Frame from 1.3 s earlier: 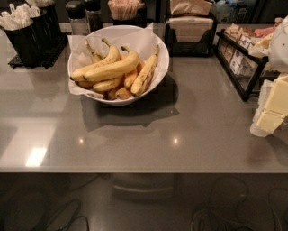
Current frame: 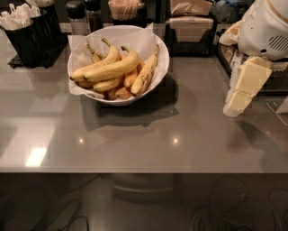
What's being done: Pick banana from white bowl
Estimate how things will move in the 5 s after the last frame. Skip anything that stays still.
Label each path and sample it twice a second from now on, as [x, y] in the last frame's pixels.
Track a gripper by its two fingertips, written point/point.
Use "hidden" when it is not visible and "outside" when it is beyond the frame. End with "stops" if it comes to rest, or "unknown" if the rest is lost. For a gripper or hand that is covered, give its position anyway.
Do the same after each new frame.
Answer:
robot gripper: [230, 113]/[221, 42] [209, 101]/[196, 31] [189, 89]/[171, 21] [175, 82]/[155, 16] [164, 78]/[142, 14] [149, 75]/[127, 14] [136, 74]/[115, 20] [128, 74]/[111, 29] [125, 80]/[109, 37] [123, 84]/[107, 44] [121, 86]/[108, 50]

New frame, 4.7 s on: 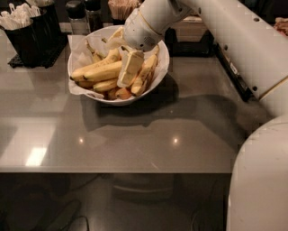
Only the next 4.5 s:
long yellow banana: [113, 69] [113, 69] [113, 69] [113, 69] [112, 69] [112, 69] [112, 69] [113, 68] [116, 65] [120, 61]
robot gripper: [122, 85]/[106, 46] [121, 86]/[108, 51] [122, 87]/[111, 54] [121, 82]/[111, 58] [121, 77]/[111, 61] [122, 81]/[111, 61] [121, 78]/[112, 60] [122, 75]/[117, 59] [126, 73]/[123, 57] [130, 71]/[128, 52]

